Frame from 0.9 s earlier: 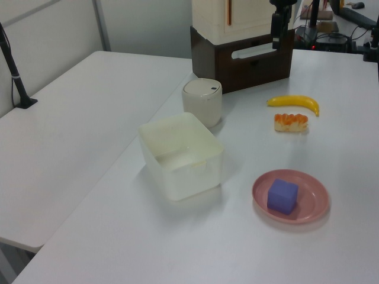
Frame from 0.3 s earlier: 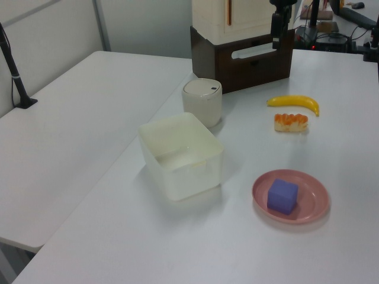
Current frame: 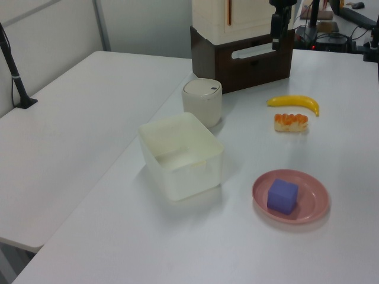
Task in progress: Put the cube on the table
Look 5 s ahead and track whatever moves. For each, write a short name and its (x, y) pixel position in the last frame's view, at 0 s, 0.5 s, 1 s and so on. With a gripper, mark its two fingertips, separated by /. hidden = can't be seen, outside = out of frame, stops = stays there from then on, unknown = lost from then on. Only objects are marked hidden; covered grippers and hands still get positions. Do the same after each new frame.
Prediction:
purple cube: (282, 196) (282, 196) (282, 196) (282, 196) (282, 196) (282, 196) (282, 196) (282, 196) (281, 197) (276, 170) (269, 141)
gripper: (283, 38)/(276, 50) (276, 50)/(271, 63) (273, 75)/(267, 88) (273, 121)/(263, 138) (282, 156)/(274, 177) (282, 171)/(274, 193) (284, 176)/(277, 198) (286, 183)/(280, 205) (286, 191)/(282, 204) (283, 164)/(279, 176) (271, 131)/(267, 141)

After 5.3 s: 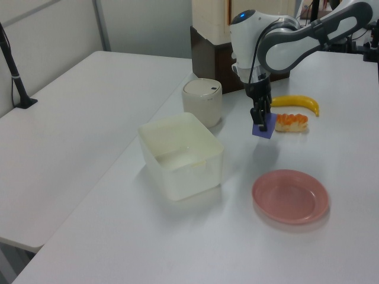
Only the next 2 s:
gripper: (269, 120)/(265, 131) (266, 104)/(259, 119) (275, 63)/(266, 78) (287, 45)/(279, 58) (287, 45)/(280, 57)

